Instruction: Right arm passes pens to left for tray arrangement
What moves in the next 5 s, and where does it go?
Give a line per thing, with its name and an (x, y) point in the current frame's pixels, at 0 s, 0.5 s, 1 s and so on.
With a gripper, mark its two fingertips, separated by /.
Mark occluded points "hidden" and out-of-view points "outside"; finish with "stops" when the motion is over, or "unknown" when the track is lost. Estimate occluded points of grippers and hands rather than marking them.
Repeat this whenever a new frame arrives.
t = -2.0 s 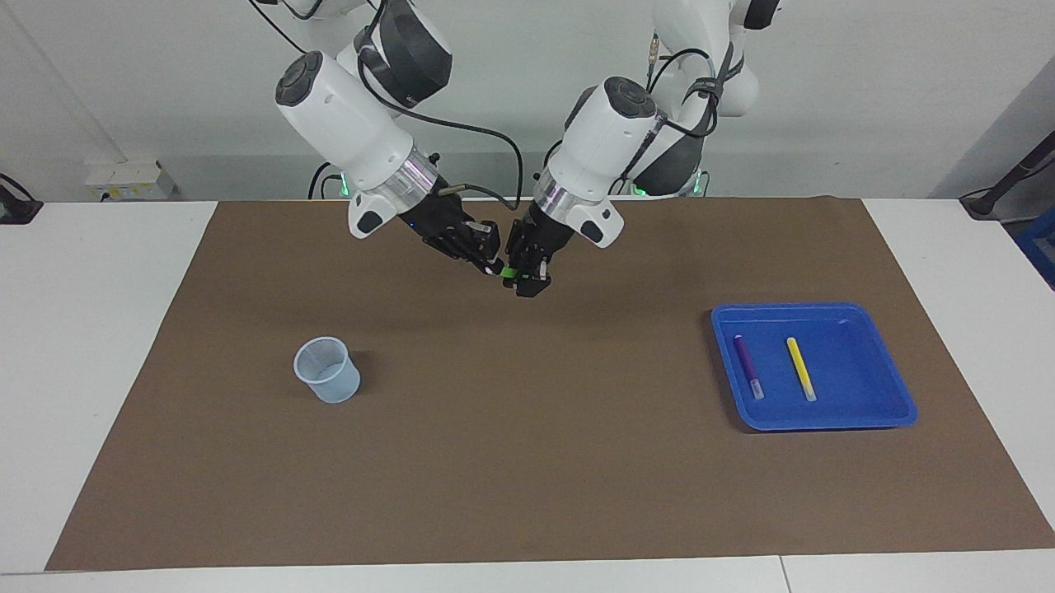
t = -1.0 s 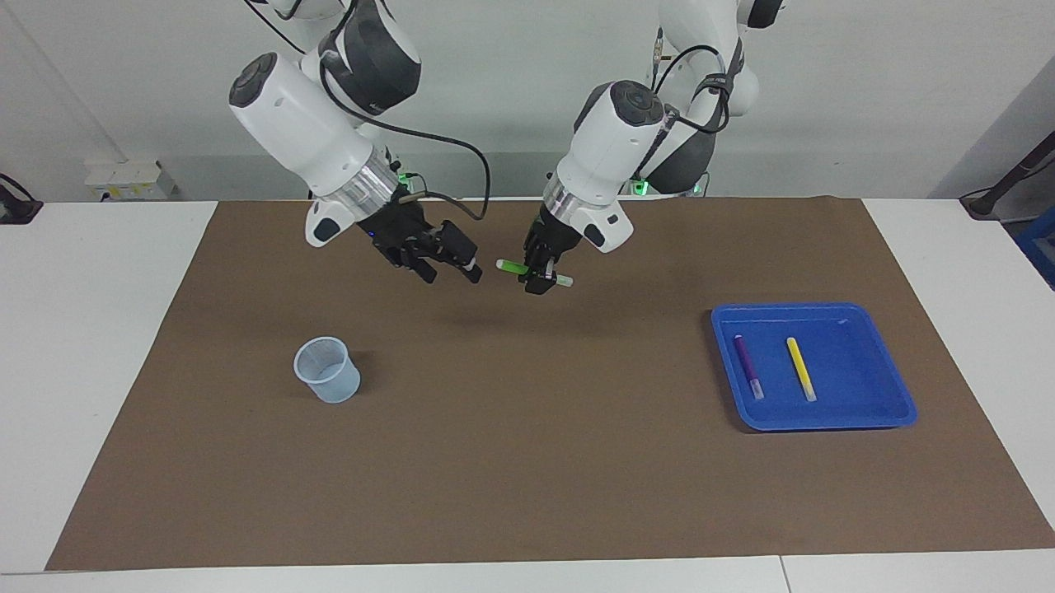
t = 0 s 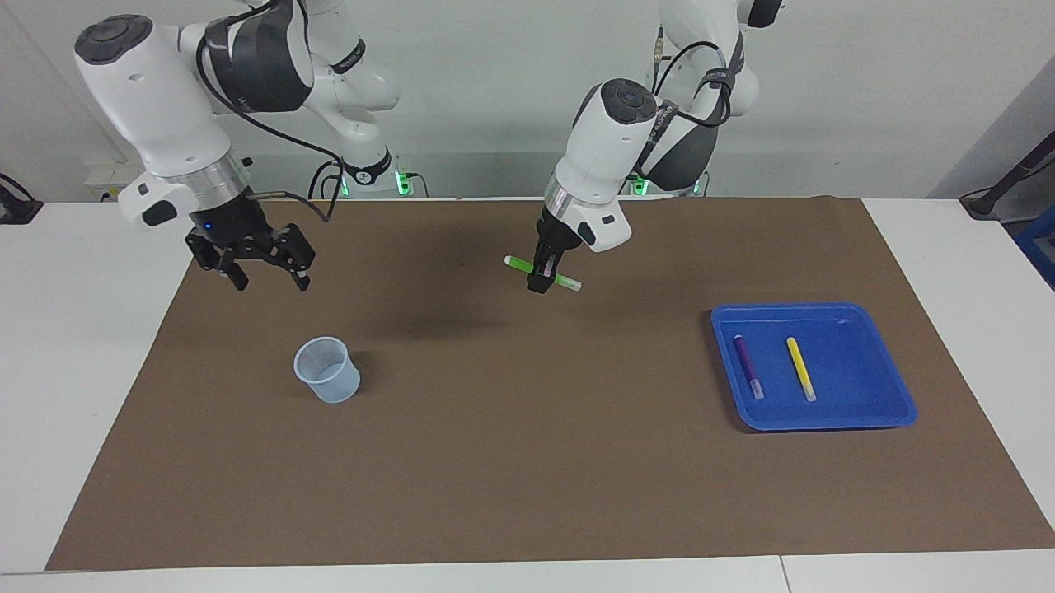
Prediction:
green pen: (542, 273) (566, 277) (602, 286) (650, 297) (707, 306) (764, 315) (824, 316) (864, 322) (875, 338) (865, 359) (858, 364)
robot's left gripper: (532, 286)/(532, 283) (553, 288)/(554, 285) (591, 297)/(592, 293) (635, 307)/(637, 304) (681, 315)/(684, 312) (752, 322)/(755, 320) (808, 320)/(811, 319) (855, 325)/(859, 324) (873, 346)/(877, 345) (854, 369)/(857, 369) (851, 369)/(855, 368)
robot's right gripper: (247, 286)/(305, 286) (209, 258)/(269, 259) (220, 252)/(280, 253) (225, 253)/(285, 253) (236, 254)/(297, 252) stops

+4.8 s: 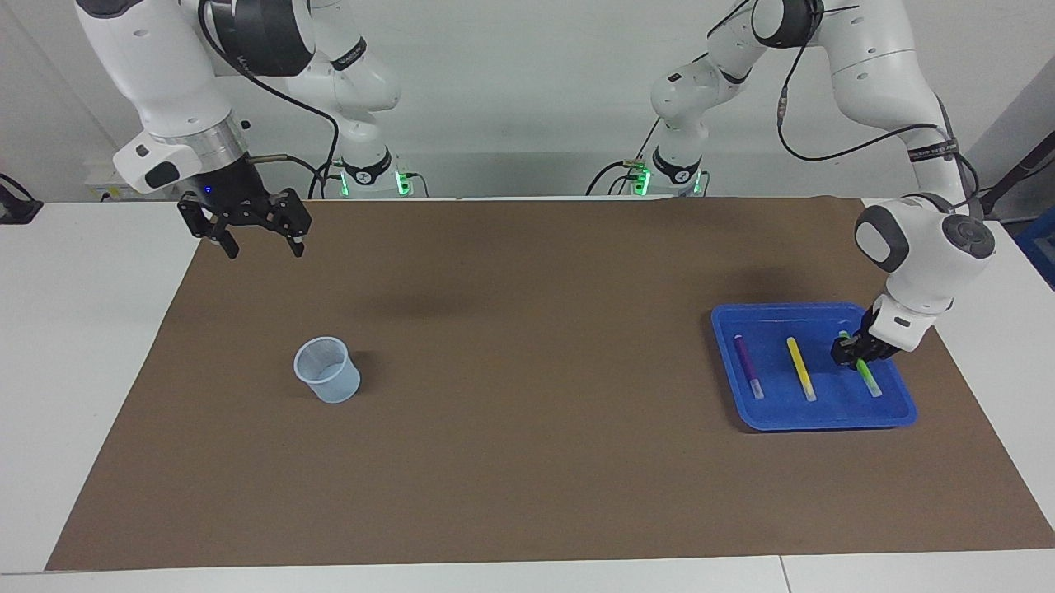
robot's left gripper: (852, 369)/(855, 368) (843, 369)/(846, 369) (841, 369)/(845, 369) (834, 370)/(853, 368) (833, 371)/(852, 369) (841, 366)/(865, 364) (830, 352)/(878, 348) (807, 322)/(856, 317) (792, 260)/(848, 254) (775, 243)/(829, 235) (748, 227)/(800, 221)
robot's right gripper: (237, 254)/(298, 252) (239, 254)/(299, 252) (214, 248)/(275, 249) (217, 243)/(278, 243) (213, 242)/(274, 244) (213, 234)/(272, 235) (218, 233)/(277, 234) stops

